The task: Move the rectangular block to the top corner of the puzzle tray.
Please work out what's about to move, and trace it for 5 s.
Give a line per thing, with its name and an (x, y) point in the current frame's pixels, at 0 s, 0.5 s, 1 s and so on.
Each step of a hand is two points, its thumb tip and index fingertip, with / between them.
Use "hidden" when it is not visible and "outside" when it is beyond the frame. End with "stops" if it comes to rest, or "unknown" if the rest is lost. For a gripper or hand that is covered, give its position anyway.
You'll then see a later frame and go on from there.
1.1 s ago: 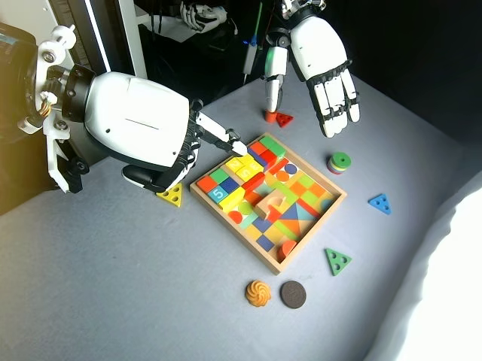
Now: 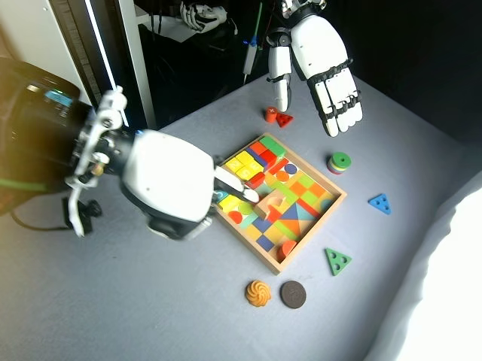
wooden rectangular arch block: (270, 204) (270, 204) (270, 204) (270, 204) (270, 204) (270, 204) (269, 205) (267, 208) (272, 217) (277, 226) (288, 238)
left robot hand: (255, 198)/(203, 225) (275, 190)/(238, 218) (278, 187)/(249, 211) (283, 191)/(260, 211) (284, 193)/(262, 212) (283, 193)/(261, 212) (281, 195)/(260, 214) (278, 200)/(258, 218) (283, 207)/(263, 227) (288, 214)/(268, 236) (297, 226)/(280, 250)

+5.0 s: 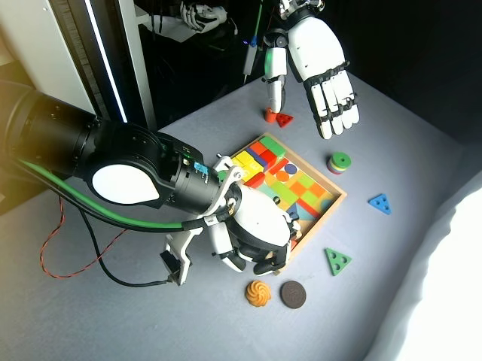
left robot hand: (297, 226)/(280, 250) (304, 236)/(282, 259) (303, 234)/(282, 255) (303, 231)/(282, 251) (302, 231)/(281, 251) (301, 232)/(279, 252) (301, 231)/(279, 252) (311, 220)/(285, 246) (322, 199)/(294, 233) (302, 181)/(284, 215) (295, 184)/(276, 218)

